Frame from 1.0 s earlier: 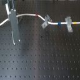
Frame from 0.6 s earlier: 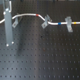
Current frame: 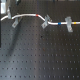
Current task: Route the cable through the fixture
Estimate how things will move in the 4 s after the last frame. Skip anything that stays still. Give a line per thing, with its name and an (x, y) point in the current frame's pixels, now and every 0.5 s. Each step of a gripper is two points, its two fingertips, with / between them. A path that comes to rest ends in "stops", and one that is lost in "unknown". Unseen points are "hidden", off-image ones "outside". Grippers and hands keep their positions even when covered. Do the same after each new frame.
white cable with colored bands: (39, 16) (39, 16) (39, 17) (39, 17) (38, 18) (38, 18) (38, 18) (38, 16) (39, 16)
robot gripper: (10, 19)/(10, 17) (9, 18)/(10, 16) (8, 15)/(9, 14) (8, 15)/(9, 14) (8, 14)/(9, 13) (9, 14)/(10, 13) (9, 14)/(11, 13) (13, 16)/(14, 15) (15, 16)/(16, 15)

